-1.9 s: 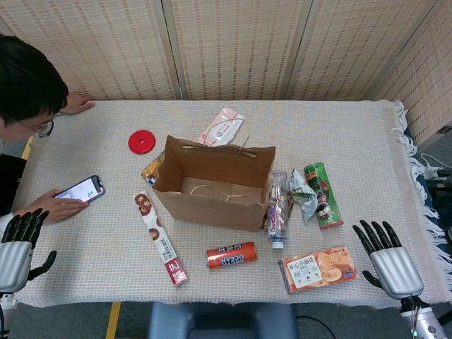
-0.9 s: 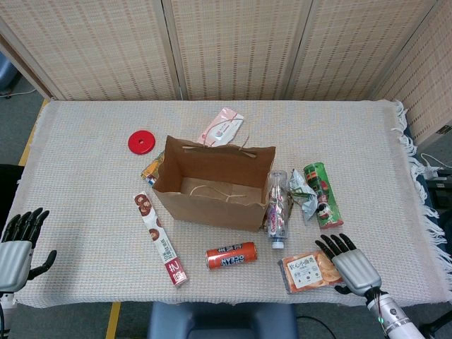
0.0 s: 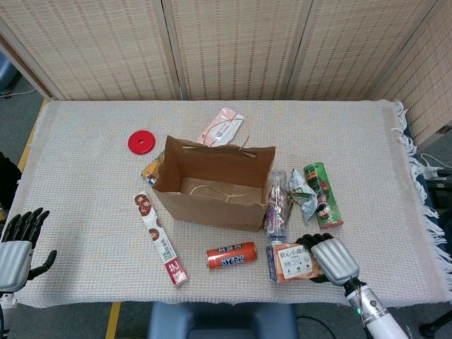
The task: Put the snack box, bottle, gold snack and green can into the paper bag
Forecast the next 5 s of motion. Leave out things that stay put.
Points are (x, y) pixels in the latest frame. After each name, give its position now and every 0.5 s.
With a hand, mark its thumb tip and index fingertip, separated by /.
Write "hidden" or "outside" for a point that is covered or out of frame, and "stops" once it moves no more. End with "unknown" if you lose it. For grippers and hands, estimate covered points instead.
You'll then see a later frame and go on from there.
orange and blue snack box: (303, 261) (278, 210) (212, 167) (206, 170) (220, 186) (226, 193) stops
crumpled pale blue snack pouch: (303, 196) (303, 196) (303, 196) (303, 196) (303, 196) (303, 196) (303, 196) (303, 196) (299, 198) (311, 171) (275, 137)
clear plastic water bottle: (277, 208) (278, 208) (278, 208) (278, 208) (278, 208) (278, 208) (278, 208) (278, 208) (275, 212) (275, 227) (274, 227)
right robot hand: (311, 279)/(297, 242) (286, 234)/(273, 185) (225, 193)/(214, 141) (215, 196)/(208, 134) (261, 190)/(261, 130) (319, 207)/(325, 153) (309, 215)/(307, 177) (300, 211)/(300, 170) (292, 199)/(293, 175) (306, 172)/(311, 147) (268, 141)/(275, 108)

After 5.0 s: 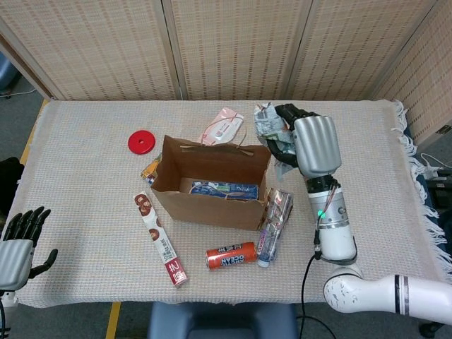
crumpled pale blue snack pouch: (275, 137) (232, 163) (234, 179) (236, 183) (236, 183) (236, 183) (236, 183) (236, 183) (236, 183) (235, 182) (231, 194)
clear plastic water bottle: (274, 227) (274, 227) (274, 227) (274, 227) (274, 227) (274, 227) (274, 227) (279, 230) (294, 230) (295, 197) (278, 168)
right robot hand: (268, 141)/(275, 108) (227, 166)/(225, 134) (236, 174)/(229, 117) (276, 185)/(271, 130) (294, 225)/(274, 193) (296, 246)/(267, 229) (278, 247)/(253, 228) (274, 249)/(254, 233) (283, 246)/(265, 232) (284, 217)/(265, 195) (266, 192)/(245, 164)

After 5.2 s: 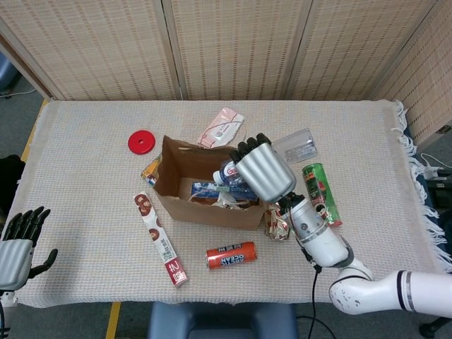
clear plastic water bottle: (266, 157) (239, 176) (228, 184) stops
gold foil snack pack: (279, 215) (279, 215) (279, 215) (279, 215) (279, 215) (279, 215) (279, 215) (279, 215) (284, 212) (293, 188) (267, 156)
right robot hand: (253, 183)/(232, 154) (239, 178)/(213, 131) (288, 181)/(255, 131) (325, 228)/(309, 179) (303, 248)/(288, 203) (295, 248)/(281, 206) (288, 246)/(275, 206) (282, 239)/(272, 203) (288, 230)/(279, 205) (297, 205)/(290, 179) (274, 180)/(265, 148)

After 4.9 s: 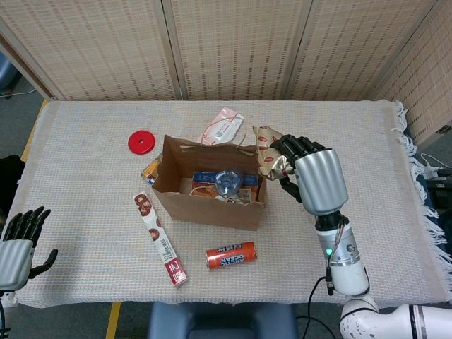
clear plastic water bottle: (228, 184) (218, 188) (203, 177) stops
gold foil snack pack: (273, 153) (240, 167) (237, 189) stops
green chips can: hidden (322, 196) (322, 196) (322, 196) (322, 196) (321, 196) (309, 194) (289, 191) (281, 190) stops
right robot hand: (280, 179)/(271, 145) (248, 184)/(239, 157) (246, 184)/(239, 131) (306, 196)/(309, 143) (348, 212)/(347, 172) (364, 224)/(357, 198) (333, 229)/(327, 203) (304, 230)/(299, 206) (301, 224)/(289, 196) (316, 196)/(295, 167) (295, 199)/(277, 180)

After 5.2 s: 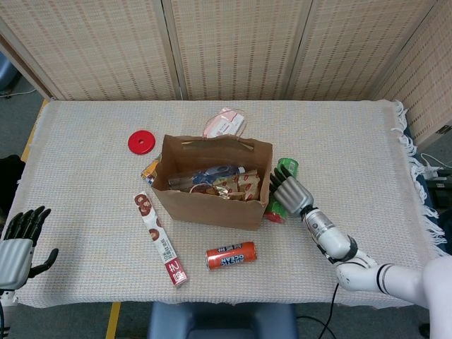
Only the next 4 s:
green chips can: (281, 191) (281, 191) (296, 182) (303, 138) (265, 137) (218, 147) (222, 162) (225, 167) (225, 167)
right robot hand: (287, 200)/(270, 186) (285, 198)/(269, 185) (304, 191)/(279, 180) (312, 158)/(281, 140) (278, 157)/(241, 145) (235, 164)/(192, 161) (247, 160)/(189, 150) (297, 193)/(268, 139) (352, 244)/(346, 198)

